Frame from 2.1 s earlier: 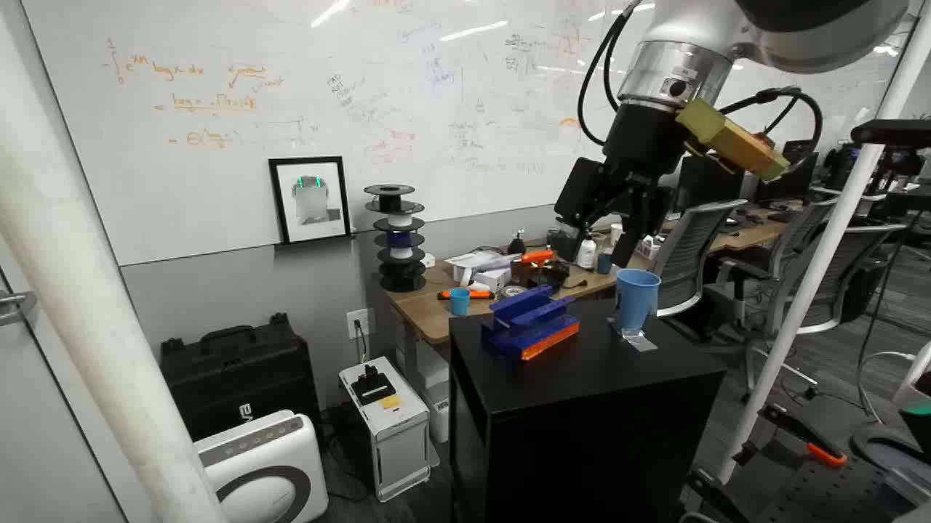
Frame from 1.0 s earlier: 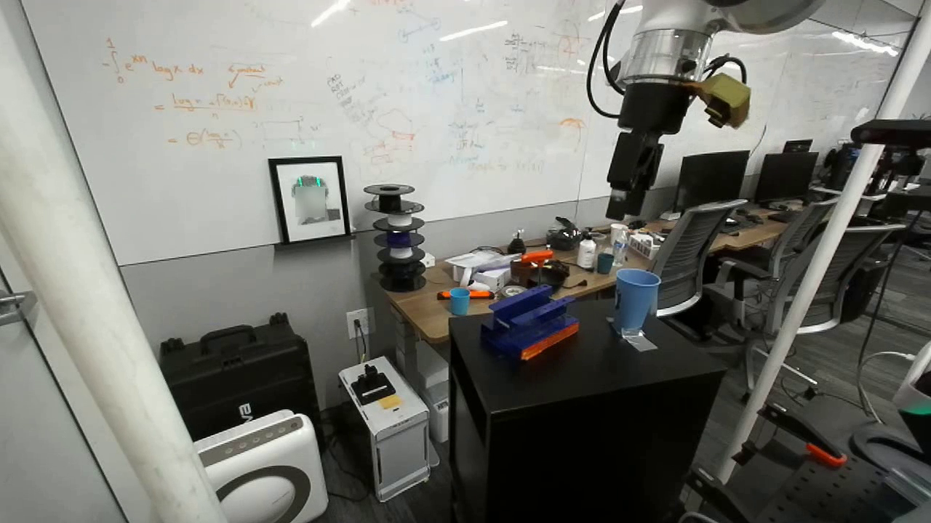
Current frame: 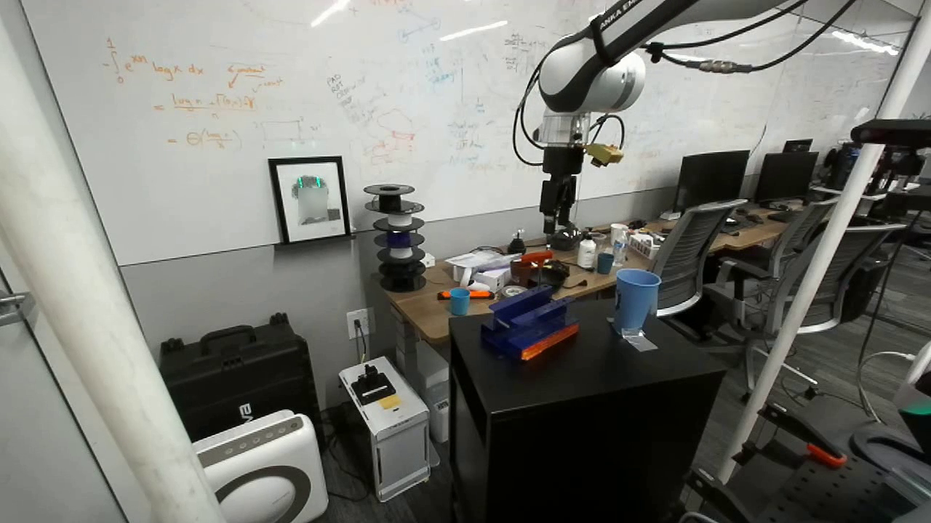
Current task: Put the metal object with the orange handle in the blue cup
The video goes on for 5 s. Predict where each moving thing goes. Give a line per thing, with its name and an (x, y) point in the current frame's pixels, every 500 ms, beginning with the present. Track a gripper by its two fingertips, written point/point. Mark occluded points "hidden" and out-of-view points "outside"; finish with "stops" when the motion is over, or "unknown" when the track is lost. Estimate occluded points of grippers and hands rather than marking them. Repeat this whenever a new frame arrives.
gripper: (564, 226)/(552, 234) (551, 239)/(539, 247) (543, 260)/(533, 269) (547, 255)/(540, 264) (549, 251)/(548, 254) (552, 250)/(548, 258) (549, 242)/(545, 255) (540, 240)/(528, 254) (538, 239)/(513, 251) (537, 242)/(501, 249) (563, 236)/(523, 236)

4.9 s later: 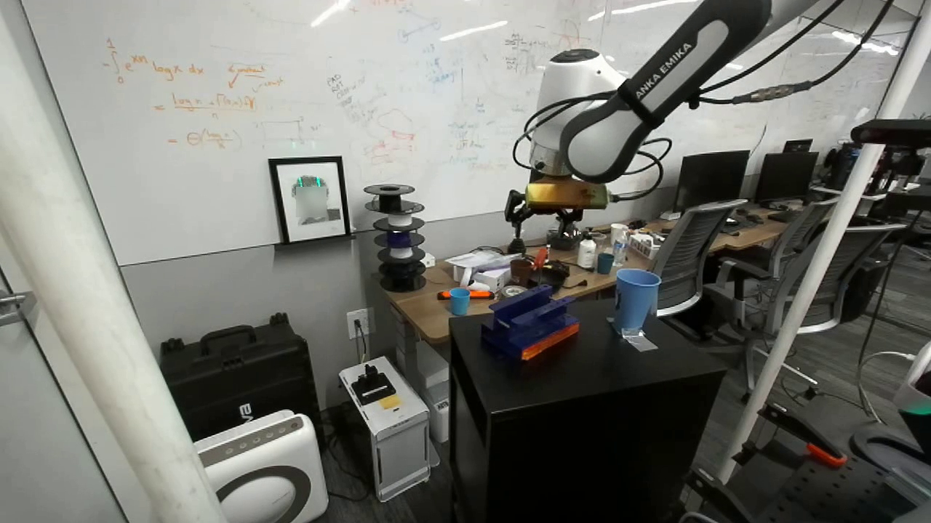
orange-handled screwdriver: (538, 263) (538, 263) (538, 263) (538, 263) (538, 263) (538, 263) (536, 264) (531, 242) (565, 228) (631, 219) (667, 215)
gripper: (559, 235)/(519, 236) (573, 244)/(535, 235) (549, 270)/(513, 255) (550, 275)/(515, 257) (558, 272)/(523, 254) (554, 269)/(535, 260) (545, 265)/(536, 262) (535, 240)/(526, 236) (564, 222)/(555, 217) (644, 217)/(634, 213) (687, 203)/(677, 200)

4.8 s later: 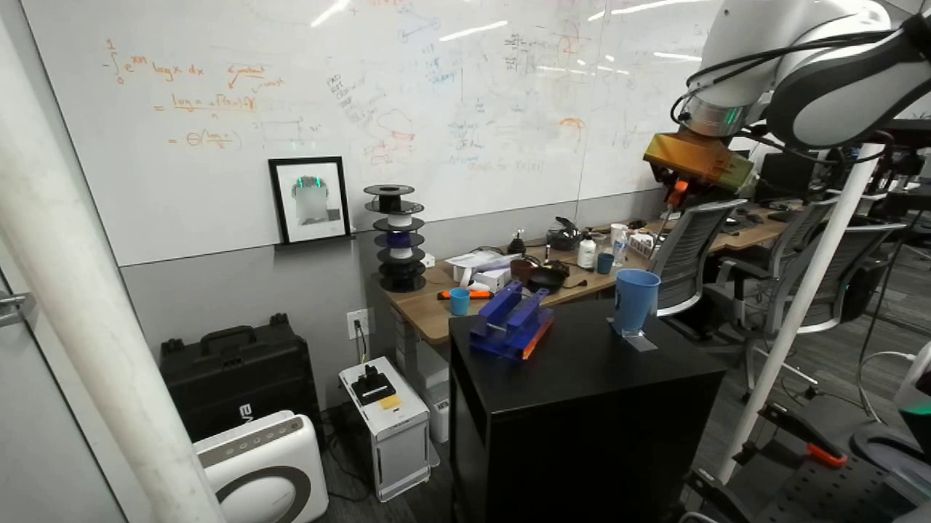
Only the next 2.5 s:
orange-handled screwdriver: (671, 208) (662, 225) (654, 243) (648, 271) (642, 291) (639, 293)
gripper: (678, 203)/(667, 199) (679, 211)/(669, 207) (658, 245)/(648, 241) (654, 274)/(643, 269) (654, 262)/(622, 242) (596, 277)/(554, 252)

